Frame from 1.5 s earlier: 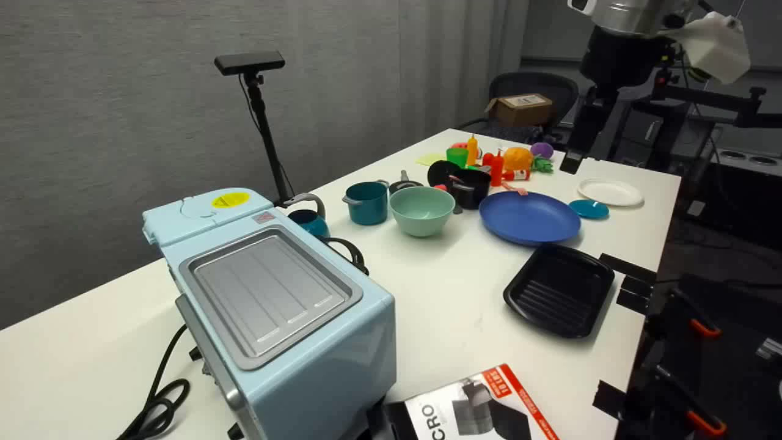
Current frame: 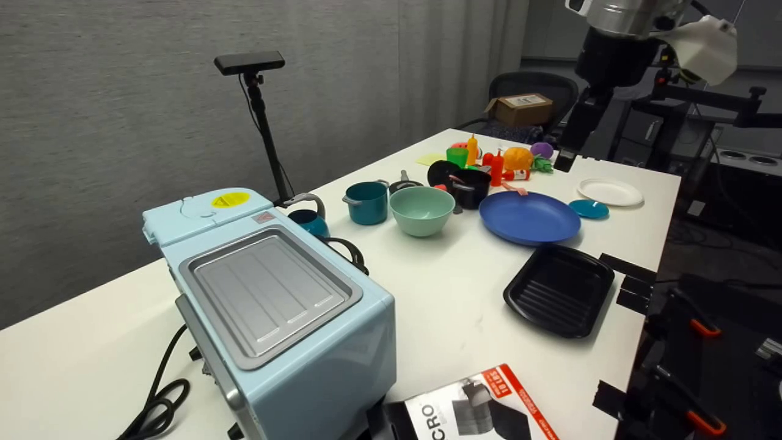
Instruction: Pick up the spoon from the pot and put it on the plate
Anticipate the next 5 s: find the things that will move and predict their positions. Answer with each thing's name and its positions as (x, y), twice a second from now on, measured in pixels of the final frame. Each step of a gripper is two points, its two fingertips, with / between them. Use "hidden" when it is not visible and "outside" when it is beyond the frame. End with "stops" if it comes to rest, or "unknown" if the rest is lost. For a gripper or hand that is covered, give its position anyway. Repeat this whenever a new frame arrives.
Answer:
gripper: (577, 140)/(561, 166) (540, 114)/(513, 126) (503, 114)/(476, 126) (491, 114)/(465, 125) (491, 114)/(464, 124) (484, 123)/(458, 134) (473, 147)/(450, 161) (480, 160)/(459, 177) (469, 157)/(448, 172) stops

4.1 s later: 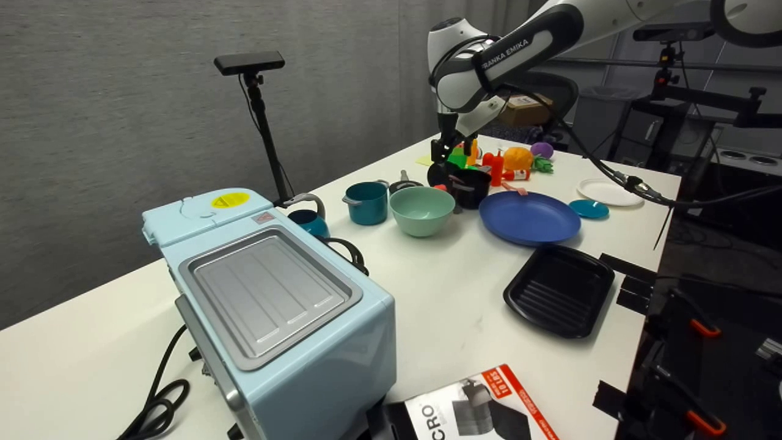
pink spoon: (464, 187) (464, 187) (464, 187) (464, 187) (464, 186) (464, 181) (456, 154) (473, 154) (500, 166) (516, 179) (516, 192)
gripper: (467, 155)/(446, 171) (466, 158)/(446, 174) (467, 159)/(447, 176) (467, 165)/(448, 183) (465, 169)/(456, 178) (464, 167)/(461, 169) (451, 138)/(448, 140) (453, 113)/(451, 115) (496, 127)/(493, 130) (508, 159)/(506, 161) (513, 174)/(511, 176)

